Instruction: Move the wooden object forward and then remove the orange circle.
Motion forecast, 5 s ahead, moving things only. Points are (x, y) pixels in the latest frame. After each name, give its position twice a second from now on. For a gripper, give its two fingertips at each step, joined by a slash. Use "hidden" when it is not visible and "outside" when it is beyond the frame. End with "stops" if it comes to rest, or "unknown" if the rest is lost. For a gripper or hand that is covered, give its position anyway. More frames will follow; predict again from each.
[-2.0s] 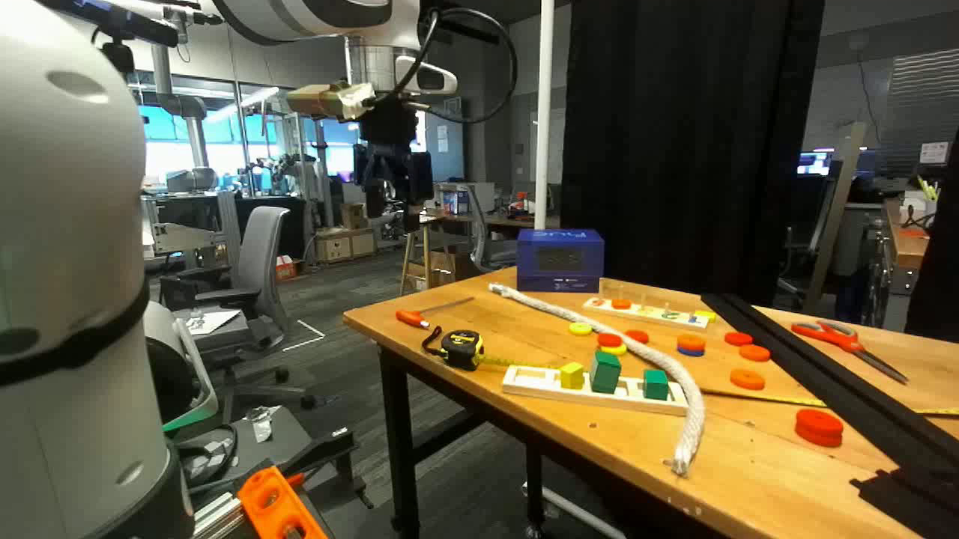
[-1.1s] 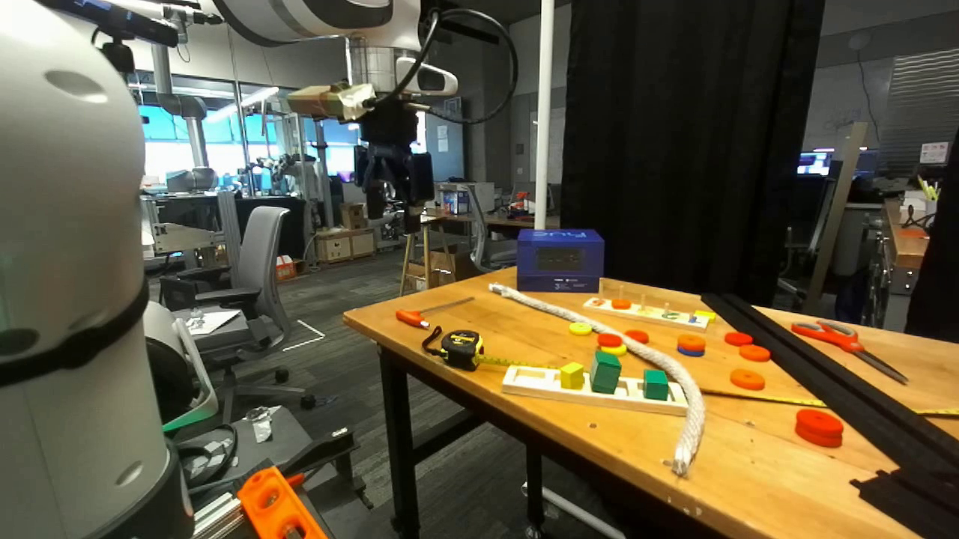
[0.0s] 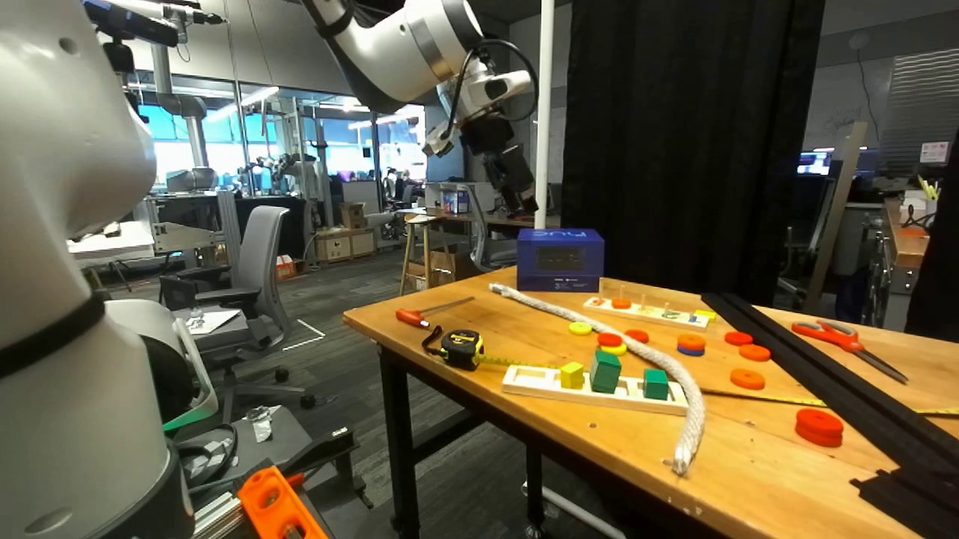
gripper: (533, 210)/(516, 208) (549, 224)/(550, 223) (540, 243)/(550, 236) (577, 227)/(589, 214) (594, 255)/(610, 242) (597, 285)/(612, 272) (596, 299)/(608, 286) (601, 298)/(612, 285) (623, 303)/(631, 290) (629, 314)/(636, 301) (634, 322)/(640, 309)

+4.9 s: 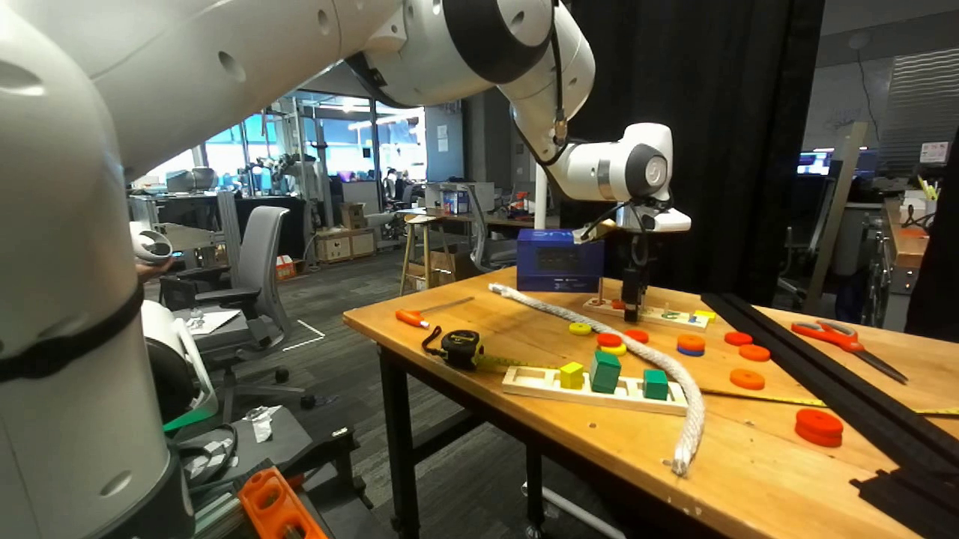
wooden number board with pegs: (646, 311) (647, 310) (646, 304) (641, 293) (623, 274) (598, 258) (571, 264) (545, 264) (546, 269) (553, 283) (534, 303)
orange ring: (620, 302) (622, 302) (621, 295) (617, 285) (599, 266) (574, 250) (546, 255) (519, 255) (521, 258) (529, 271) (510, 288)
gripper: (632, 321)/(639, 308) (638, 319)/(641, 310) (639, 318)/(642, 309) (635, 300)/(636, 291) (618, 279)/(620, 271) (589, 262)/(593, 254) (560, 268)/(569, 262) (529, 271)/(542, 263) (520, 270)/(537, 259) (533, 287)/(556, 275) (508, 308)/(534, 296)

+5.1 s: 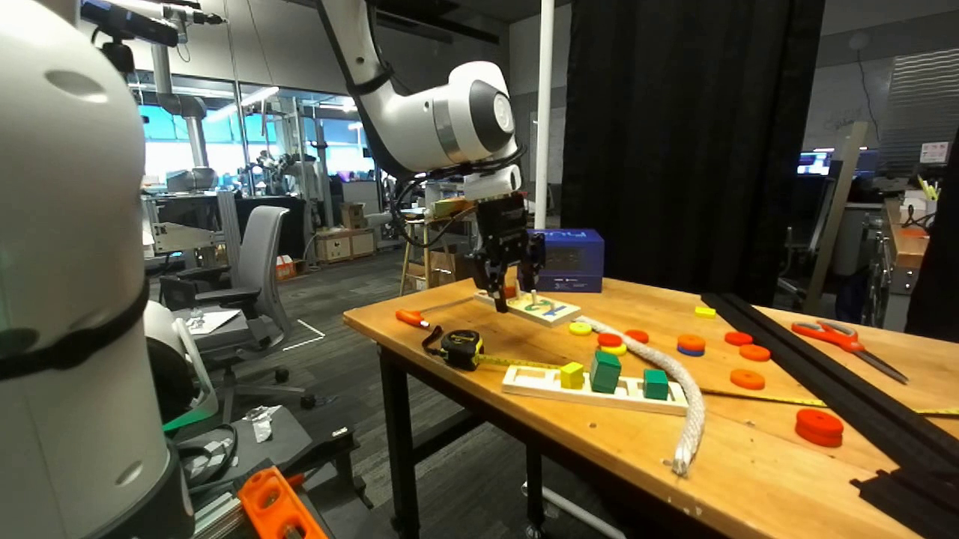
wooden number board with pegs: (530, 305) (509, 322) (509, 340) stops
orange ring: (506, 290) (490, 306) (487, 323) stops
gripper: (504, 310)/(529, 298) (484, 325)/(510, 314) (482, 342)/(507, 331) (486, 342)/(509, 332) (482, 343)/(514, 327) (485, 317)/(502, 303) (489, 288)/(500, 276) (484, 289)/(502, 279) (482, 297)/(508, 284) (475, 317)/(505, 303) (466, 326)/(498, 313)

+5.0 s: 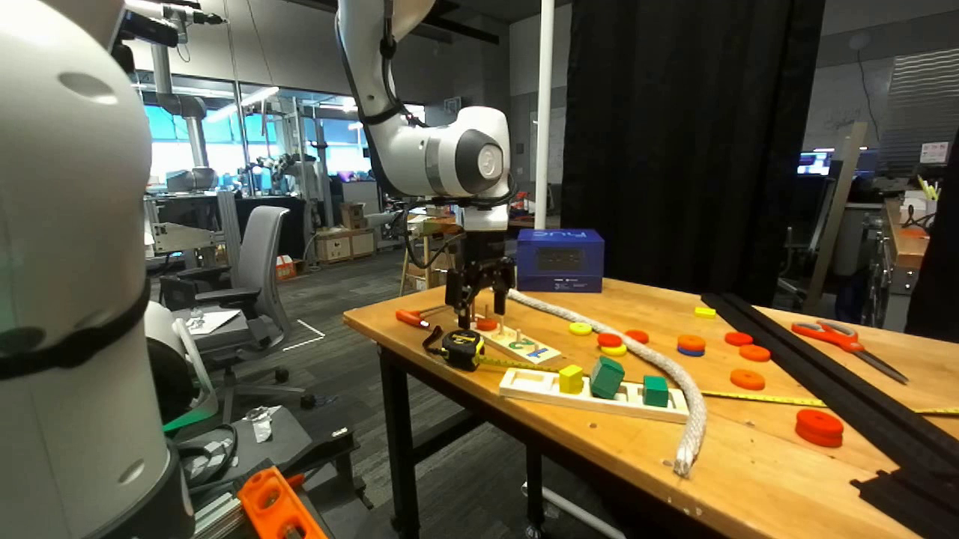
orange ring: (485, 323) (485, 323) (487, 323) (489, 321) (491, 313) (498, 290) (520, 267) (555, 261) (580, 281) (605, 300) (615, 308)
gripper: (466, 326)/(498, 313) (466, 328)/(498, 314) (471, 328)/(496, 317) (478, 326)/(492, 319) (481, 318)/(494, 311) (489, 296)/(500, 288) (509, 270)/(517, 262) (556, 267)/(558, 260) (589, 299)/(589, 292) (606, 310)/(604, 303) (616, 317)/(614, 310)

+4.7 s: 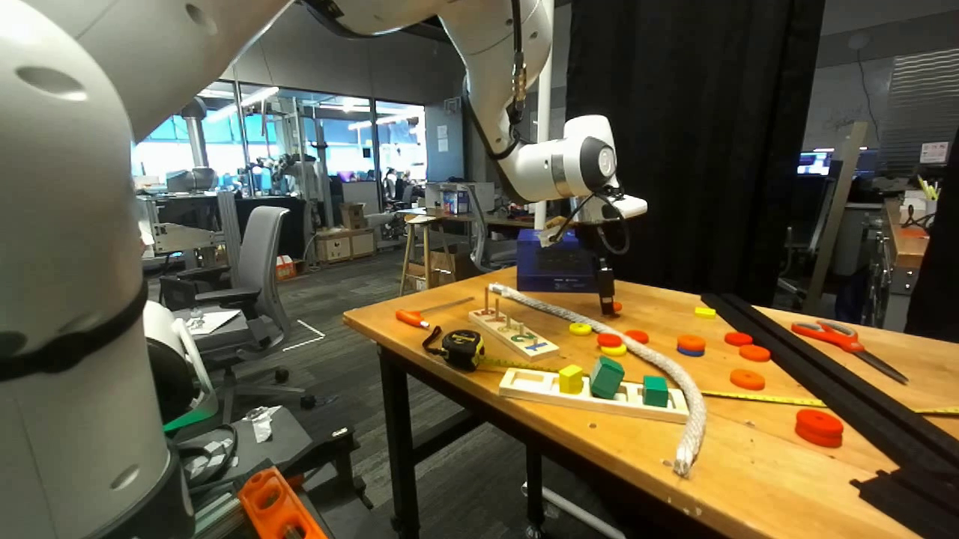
gripper: (609, 312)/(607, 305) (619, 317)/(617, 310) (625, 319)/(621, 308) (617, 301)/(609, 291) (590, 236)/(575, 236) (584, 180)/(557, 189) (597, 143)/(553, 163) (600, 166)/(547, 181) (521, 151)/(484, 146) (472, 127)/(433, 128) (478, 114)/(430, 126)

